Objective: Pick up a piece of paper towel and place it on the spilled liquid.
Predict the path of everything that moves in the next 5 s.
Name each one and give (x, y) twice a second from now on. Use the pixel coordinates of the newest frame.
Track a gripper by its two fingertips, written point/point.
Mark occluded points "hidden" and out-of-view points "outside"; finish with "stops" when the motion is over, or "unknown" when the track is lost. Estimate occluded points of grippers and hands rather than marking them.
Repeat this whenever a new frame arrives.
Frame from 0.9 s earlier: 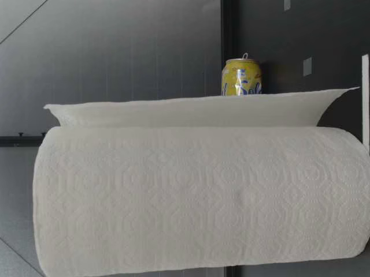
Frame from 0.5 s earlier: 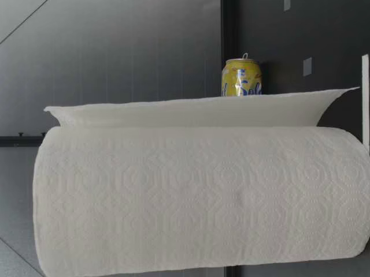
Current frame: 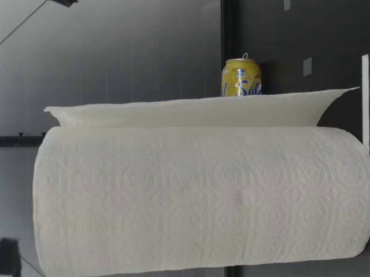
white paper towel sheet: (198, 111) (198, 111) (198, 111) (197, 111) (193, 109) (207, 95) (231, 74) (245, 51) (244, 28) (245, 16) (248, 21)
left gripper: (16, 240)/(8, 242) (42, 241)/(51, 249) (45, 245)/(57, 255) (46, 247)/(57, 257) (46, 247)/(57, 257) (48, 249)/(58, 259) (51, 251)/(61, 261) stops
right gripper: (73, 5)/(75, 0) (69, 36)/(74, 0) (104, 78)/(108, 12) (135, 126)/(138, 76) (138, 112)/(139, 93) (159, 83)/(159, 77) (192, 44)/(192, 39) (212, 20)/(212, 16) outside outside outside

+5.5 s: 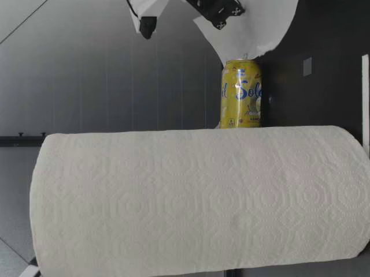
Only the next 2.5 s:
white paper towel sheet: (251, 27) (259, 27) (263, 27) stops
left gripper: (52, 249)/(61, 260) (52, 249)/(61, 260) (46, 245)/(56, 255) outside outside outside
right gripper: (240, 16)/(238, 12) (241, 19)/(236, 9) (211, 14)/(207, 2) (89, 34)/(91, 0) outside outside

